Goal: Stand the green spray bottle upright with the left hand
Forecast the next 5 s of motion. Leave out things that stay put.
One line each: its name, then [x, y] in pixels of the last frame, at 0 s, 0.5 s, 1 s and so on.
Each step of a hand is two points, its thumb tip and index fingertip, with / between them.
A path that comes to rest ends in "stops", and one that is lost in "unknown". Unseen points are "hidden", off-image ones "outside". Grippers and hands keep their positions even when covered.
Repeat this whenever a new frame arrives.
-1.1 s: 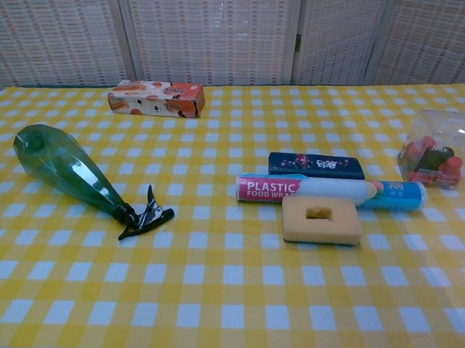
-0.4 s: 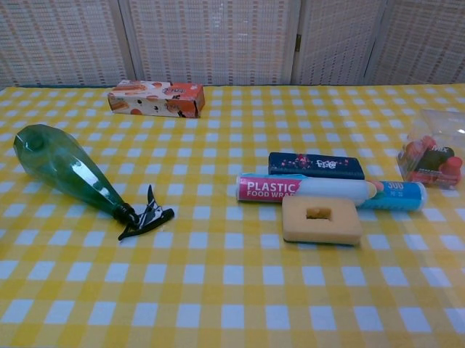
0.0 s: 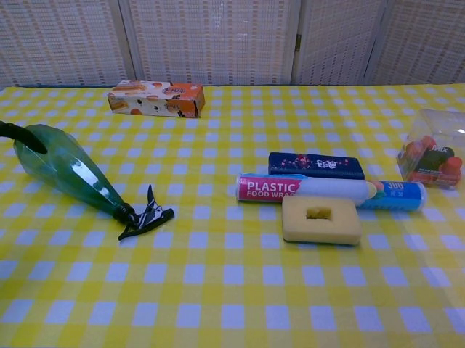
green spray bottle: [80, 177] [80, 177] [80, 177] [80, 176] [86, 169] [92, 154] [84, 125] [56, 121] [44, 128] [36, 133] [28, 141]
left robot hand: [0, 207]/[45, 152] [63, 213]/[102, 160] [84, 217]/[121, 178] [90, 217]/[122, 186] [97, 203]/[122, 180] [100, 175]/[119, 153] [75, 126]/[94, 92] [30, 94]/[55, 75] [18, 90]/[39, 70] [11, 94]/[30, 77] [3, 107]/[27, 86]

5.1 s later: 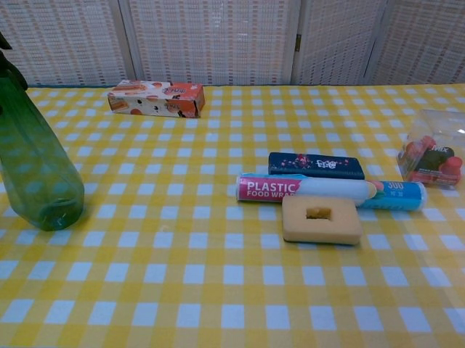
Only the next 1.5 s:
left robot hand: [1, 110]/[26, 88] [0, 105]/[25, 61] outside outside

